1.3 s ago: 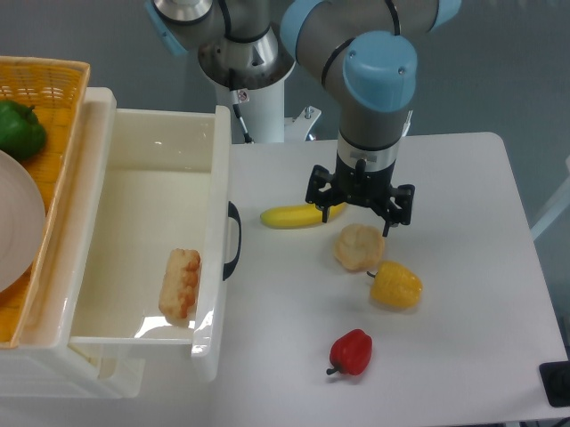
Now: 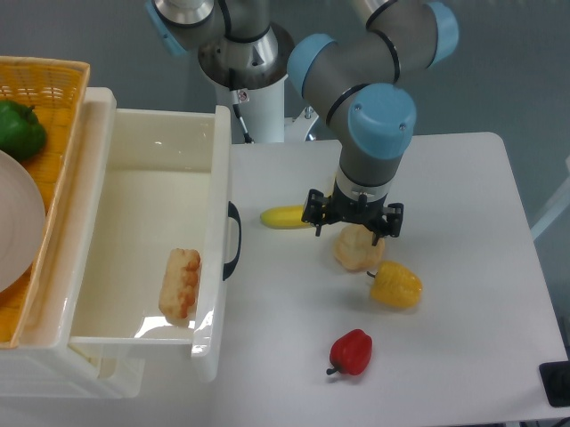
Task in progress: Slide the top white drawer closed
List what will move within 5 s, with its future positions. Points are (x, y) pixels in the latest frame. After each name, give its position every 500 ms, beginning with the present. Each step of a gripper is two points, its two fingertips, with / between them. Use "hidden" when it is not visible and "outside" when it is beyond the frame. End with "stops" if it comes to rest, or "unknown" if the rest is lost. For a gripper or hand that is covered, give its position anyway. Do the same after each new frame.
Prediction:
top white drawer: (150, 238) (150, 238) (150, 238) (150, 238) (150, 238) (150, 238) (149, 238) (142, 238) (129, 238) (115, 238) (101, 237)
oblong bread piece: (180, 284) (180, 284) (180, 284) (180, 284) (180, 284) (180, 284) (179, 284) (173, 283) (157, 284) (141, 284) (128, 283)
gripper: (372, 240)/(320, 231) (350, 249)/(300, 239) (328, 263)/(279, 255) (314, 268)/(266, 261) (310, 270)/(262, 262) (304, 272)/(256, 263) (300, 273)/(251, 264) (295, 273)/(246, 264) (282, 275)/(232, 266) (268, 276)/(218, 267) (253, 278)/(202, 268)

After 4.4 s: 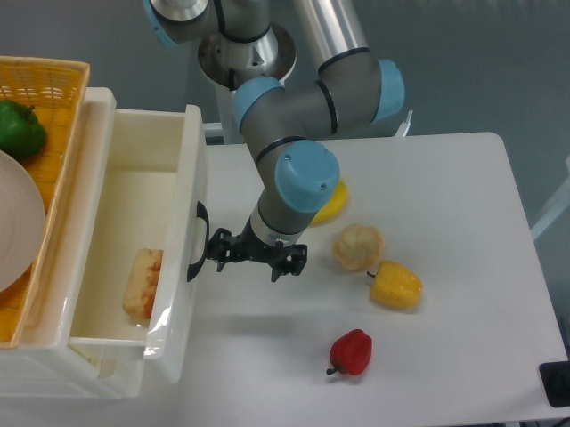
top white drawer: (118, 238) (104, 238) (91, 237) (80, 237) (70, 237) (64, 237) (59, 236) (55, 236) stops
oblong bread piece: (144, 284) (131, 283) (118, 282) (107, 281) (96, 281) hidden hidden hidden hidden hidden hidden
gripper: (272, 276)/(222, 267) (257, 278)/(206, 268) (247, 279)/(196, 268) (236, 281)/(185, 268) (225, 282)/(175, 268) (220, 283)/(170, 268) (215, 283)/(165, 268) (211, 282)/(160, 267) (208, 283)/(157, 267) (214, 284)/(163, 269) (278, 282)/(226, 268)

